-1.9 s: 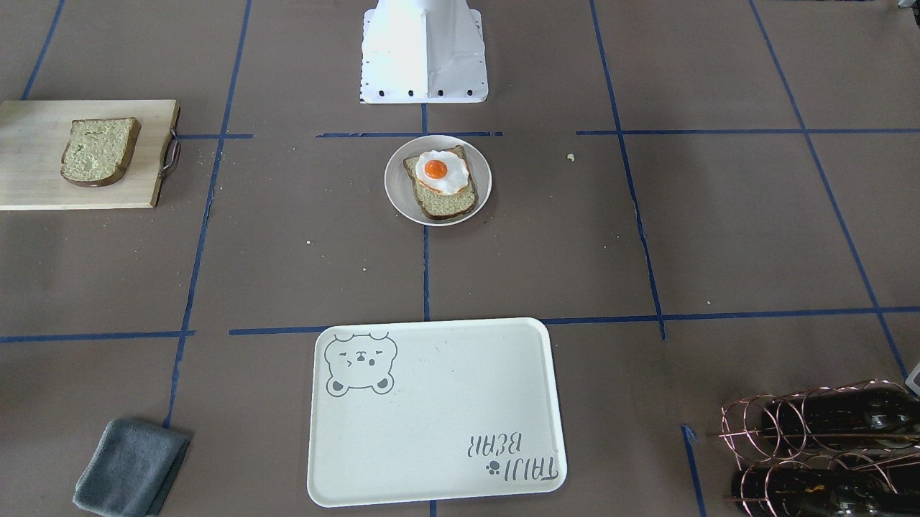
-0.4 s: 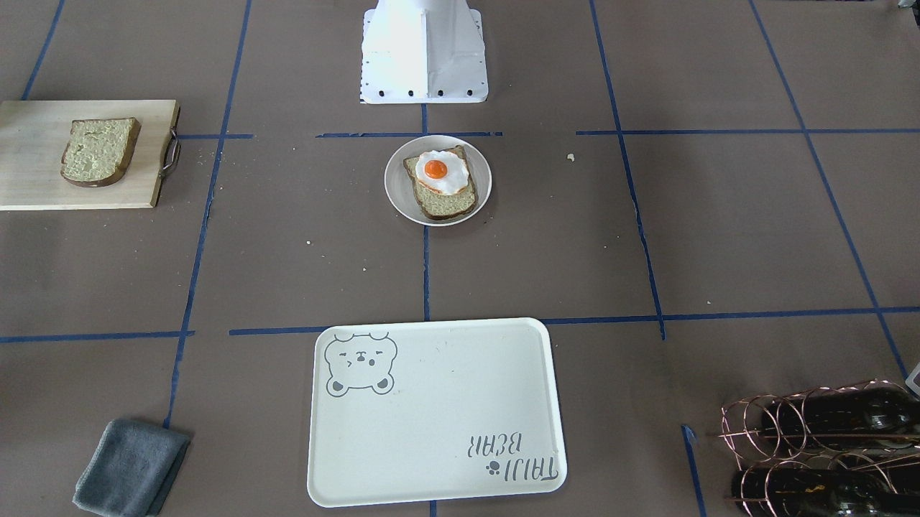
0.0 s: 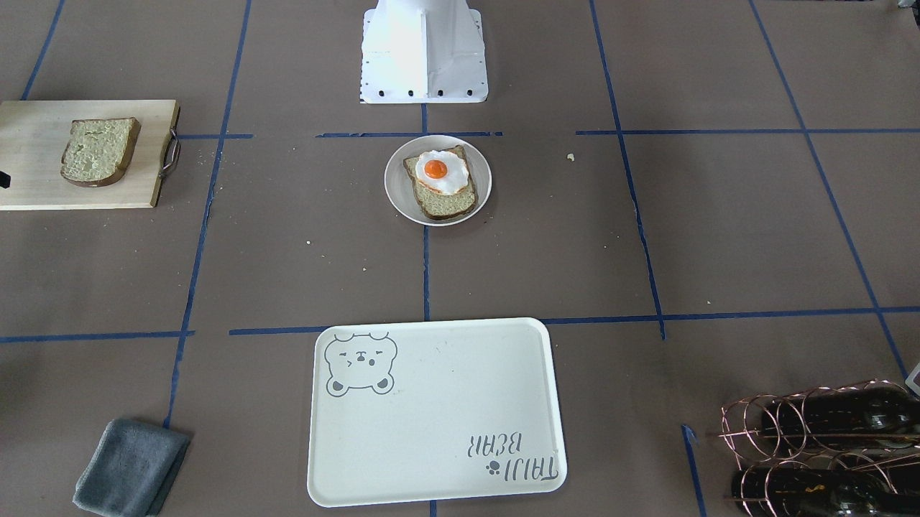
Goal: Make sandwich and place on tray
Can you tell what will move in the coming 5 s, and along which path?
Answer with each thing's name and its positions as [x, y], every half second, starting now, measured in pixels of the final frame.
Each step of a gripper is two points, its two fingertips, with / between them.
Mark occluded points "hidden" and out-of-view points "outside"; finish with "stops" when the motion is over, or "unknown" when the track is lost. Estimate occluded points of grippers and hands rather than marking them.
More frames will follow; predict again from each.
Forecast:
plain bread slice: [99, 151] [99, 151] [99, 151] [99, 151] [100, 151] [103, 151] [125, 148] [151, 144] [228, 145] [345, 151] [379, 156]
robot's right gripper: [11, 184]/outside [75, 157]/[31, 169] [87, 151]/[45, 159] [82, 153]/[51, 159] [80, 153]/[60, 156] [73, 154]/[71, 154] [80, 147]/[79, 148] [101, 133]/[100, 134] [175, 146]/[174, 147] [316, 148]/[316, 148] [405, 153]/[404, 154]

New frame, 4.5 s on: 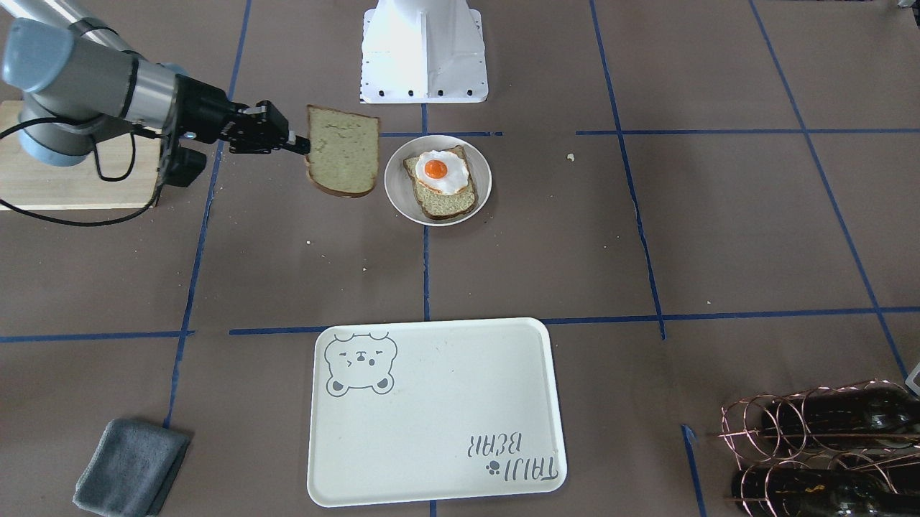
plain bread slice: [342, 151] [377, 156] [411, 161] [441, 166] [440, 169] stops
robot's left gripper: outside outside outside outside outside outside outside [850, 189]/[802, 174] [654, 176]/[609, 163] [540, 155]/[507, 154] [507, 168]/[484, 169]
robot's right gripper: [305, 148]/[304, 149] [401, 151]/[400, 152] [414, 162]/[413, 163] [417, 164]/[416, 164] [415, 167]/[414, 168] [422, 164]/[407, 174] [428, 158]/[404, 175] [402, 163]/[367, 181] [311, 170]/[274, 182] [246, 175]/[208, 185] [242, 177]/[203, 187]

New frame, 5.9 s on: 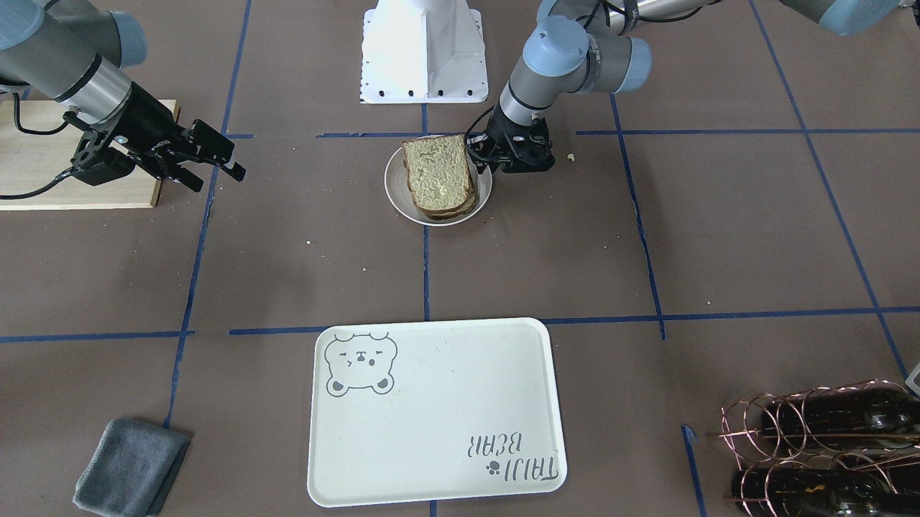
plain bread slice: [438, 174] [430, 170] [422, 166] [413, 166] [396, 200] [405, 295] [419, 379] [422, 394] [424, 405] stops
round white plate: [437, 180] [431, 176] [424, 173] [416, 173] [399, 204] [405, 296] [416, 377] [423, 390] [428, 399] stops
bread slice with fried egg: [441, 181] [434, 177] [427, 174] [419, 174] [403, 203] [410, 294] [422, 374] [427, 387] [431, 395] stops
robot's left gripper: [488, 175]/[477, 176] [483, 175]/[477, 175] [478, 172]/[476, 172] [461, 159]/[459, 159] [437, 177]/[435, 178] [415, 254]/[414, 256] [432, 329]/[432, 330] [448, 350]/[447, 352] [448, 348]/[444, 355] [450, 322]/[444, 329] [530, 236]/[522, 238]
robot's right gripper: [242, 178]/[204, 188] [242, 177]/[203, 188] [242, 177]/[204, 188] [237, 175]/[198, 185] [206, 175]/[168, 183] [193, 173]/[156, 180] [193, 172]/[156, 179] [193, 172]/[156, 179] [194, 172]/[156, 179] [191, 173]/[154, 181] [134, 183]/[96, 190]

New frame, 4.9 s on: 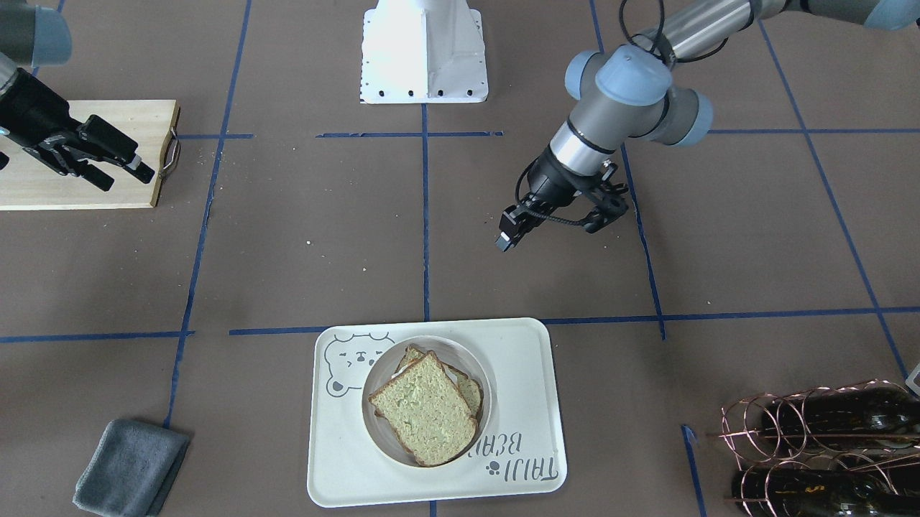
robot's left gripper: [504, 254]/[496, 258] [656, 209]/[643, 207] [842, 202]/[826, 198] outside outside outside outside outside stops
robot's right gripper: [152, 180]/[115, 187] [53, 194]/[2, 204] outside outside outside outside outside outside outside stops

